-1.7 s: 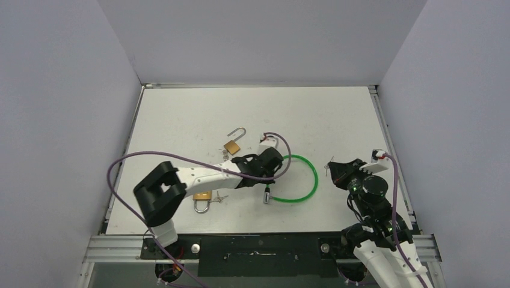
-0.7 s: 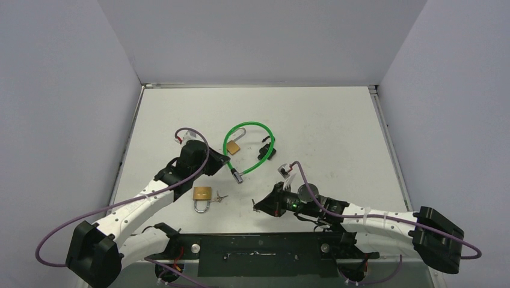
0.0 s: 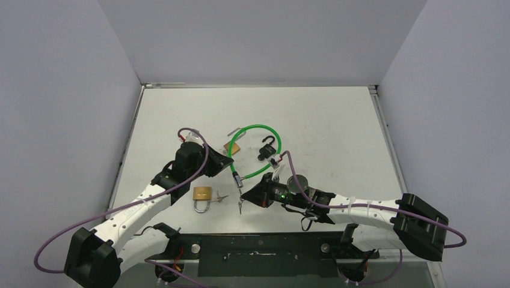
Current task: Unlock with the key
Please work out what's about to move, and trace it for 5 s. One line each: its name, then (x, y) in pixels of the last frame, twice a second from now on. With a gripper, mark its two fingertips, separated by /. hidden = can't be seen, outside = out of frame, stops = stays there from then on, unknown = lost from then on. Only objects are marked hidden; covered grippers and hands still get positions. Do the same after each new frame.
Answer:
green cable lock: (254, 154) (254, 152) (255, 152) (256, 151) (256, 150) (257, 149) (257, 149) (257, 149) (256, 150) (252, 150) (246, 143)
small silver keys on a ring: (241, 201) (242, 196) (241, 195) (241, 195) (240, 192) (240, 189) (244, 191) (248, 192) (248, 194) (245, 197) (244, 191)
robot's left gripper: (232, 160)/(232, 160) (232, 159)/(232, 159) (231, 158)/(232, 157) (233, 156)/(234, 156) (235, 158)/(235, 157) (232, 154)/(232, 154) (234, 156)/(234, 156) (235, 158)/(235, 158) (235, 164)/(239, 158) (241, 167)/(243, 161) (239, 159)/(239, 158)
robot's right gripper: (242, 196)/(242, 196) (243, 193)/(243, 193) (243, 192)/(243, 192) (243, 192)/(243, 192) (243, 188)/(243, 188) (241, 185)/(241, 185) (249, 178)/(253, 183) (255, 165)/(259, 170) (254, 162)/(254, 162) (250, 164)/(251, 164) (248, 166)/(251, 166)

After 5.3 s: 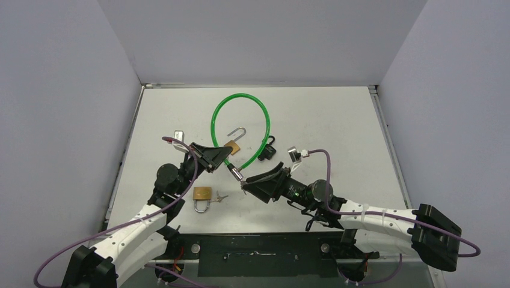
green cable lock: (241, 134) (237, 129) (235, 128) (233, 126) (225, 120) (222, 119) (222, 120) (223, 122) (227, 126) (228, 132) (228, 133)
small silver keys on a ring: (243, 185) (242, 182) (242, 182) (238, 179) (237, 177) (239, 176) (243, 177) (241, 177) (239, 175) hidden hidden
robot's left gripper: (232, 147)/(232, 147) (229, 142)/(229, 142) (229, 141)/(229, 141) (225, 139)/(225, 139) (222, 134)/(222, 134) (220, 133)/(219, 134) (220, 134)/(220, 134) (221, 136)/(220, 136) stops
robot's right gripper: (244, 185)/(246, 180) (244, 185)/(245, 183) (243, 181)/(243, 180) (241, 177)/(241, 177) (241, 174)/(241, 174) (254, 169)/(245, 176) (261, 159)/(266, 151) (236, 181)/(246, 169) (232, 179)/(243, 167) (236, 177)/(237, 175) (237, 174)/(237, 173)

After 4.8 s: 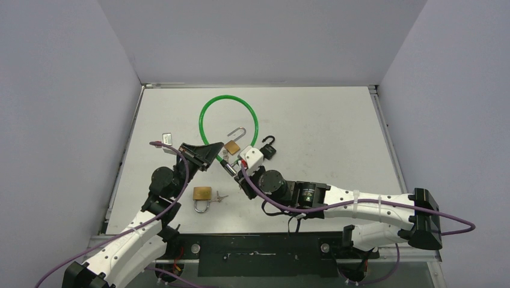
green cable lock: (229, 134) (227, 130) (226, 128) (227, 130) (241, 135) (260, 142) (278, 152) (296, 157) (312, 157) (315, 160) (314, 164)
small silver keys on a ring: hidden hidden (239, 181) (241, 183) (257, 186) (257, 192) (257, 198) (281, 197) (301, 192) stops
robot's left gripper: (222, 143)/(222, 142) (219, 138)/(219, 138) (218, 140)/(218, 140) (220, 144)/(219, 145) (234, 155)/(234, 155) (242, 163)/(242, 163) (247, 163)/(248, 163) (274, 165)/(275, 165) (296, 159)/(296, 158) (297, 162)/(301, 161) (282, 167)/(296, 166)
robot's right gripper: (236, 176)/(236, 176) (234, 176)/(247, 165) (240, 163)/(248, 162) (242, 143)/(242, 143) (256, 149)/(257, 148) (257, 140)/(259, 140) (304, 138)/(314, 139) (324, 132)/(346, 137) (322, 136)/(342, 141) (313, 144)/(332, 149) (310, 145)/(329, 151)

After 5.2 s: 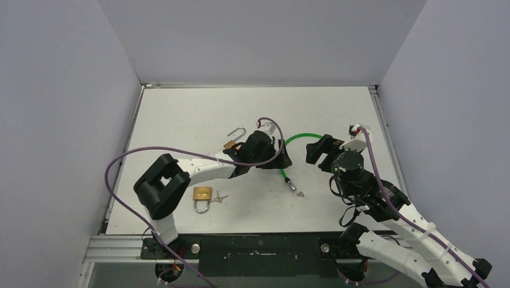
small silver keys on a ring: (220, 197) (220, 197) (220, 197) hidden hidden (227, 197) (236, 174) (250, 175) (256, 186) (257, 192) (258, 193)
robot's left gripper: (275, 162)/(291, 162) (221, 158)/(236, 156) (178, 145)/(195, 140) (171, 150)/(189, 144) (170, 150)/(189, 145) (171, 152)/(189, 145) (199, 160)/(219, 157) (242, 165)/(252, 181) (256, 175)/(256, 190) (262, 187)/(261, 194) (263, 191)/(263, 191)
robot's right gripper: (308, 146)/(327, 151) (276, 160)/(291, 160) (229, 196)/(238, 192) (214, 199)/(217, 197) (216, 198)/(217, 197) (226, 194)/(226, 194) (237, 174)/(237, 174) (251, 164)/(251, 164) (259, 179)/(259, 179) (257, 181)/(257, 181) (255, 184)/(261, 178)

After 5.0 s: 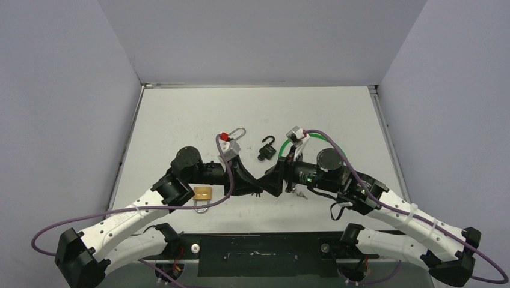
small silver keys on a ring: (258, 193) (257, 184) (256, 174) (256, 167) (258, 164) (259, 163) (260, 163) (253, 167) (247, 183) (245, 189) (249, 192)
robot's left gripper: (264, 188)/(264, 188) (263, 165)/(263, 165) (260, 166)/(260, 166) (260, 166)/(260, 166) (260, 167)/(259, 168) (261, 168)/(260, 168) (259, 169)/(259, 169) (251, 172)/(251, 172) (242, 187)/(242, 187) (243, 191)/(243, 191) (241, 179)/(244, 195)
robot's right gripper: (255, 182)/(264, 174) (259, 175)/(265, 168) (256, 175)/(257, 174) (255, 172)/(255, 172) (258, 169)/(258, 169) (260, 166)/(260, 166) (264, 166)/(266, 165) (264, 170)/(275, 159) (252, 187)/(254, 181) (246, 188)/(246, 186) (250, 189)/(250, 189)

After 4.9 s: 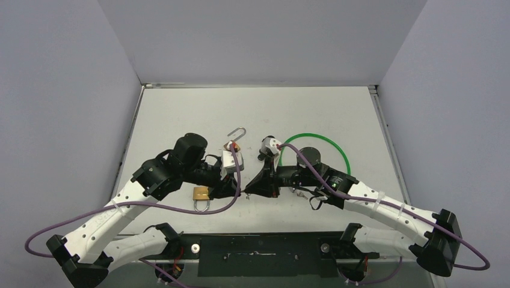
small silver keys on a ring: (246, 195) (259, 179) (262, 173) (263, 171) (263, 172) (264, 173) (264, 173) (267, 176) stops
large brass padlock: (202, 199) (202, 199) (202, 199) (202, 199) (201, 195) (201, 190) (205, 188) (219, 189) stops
robot's left gripper: (241, 192)/(242, 194) (232, 159)/(244, 170) (198, 186)/(216, 173) (197, 200)/(213, 185) (192, 191)/(210, 178) (207, 180)/(216, 178) (216, 177)/(216, 177) (228, 181)/(228, 181) (223, 176)/(238, 170) (209, 178)/(231, 179) (212, 188)/(231, 191)
robot's right gripper: (245, 190)/(245, 190) (263, 174)/(263, 174) (267, 165)/(267, 165) (266, 167)/(266, 167) (266, 168)/(266, 168) (267, 169)/(267, 168) (269, 169)/(269, 169) (271, 172)/(271, 172) stops

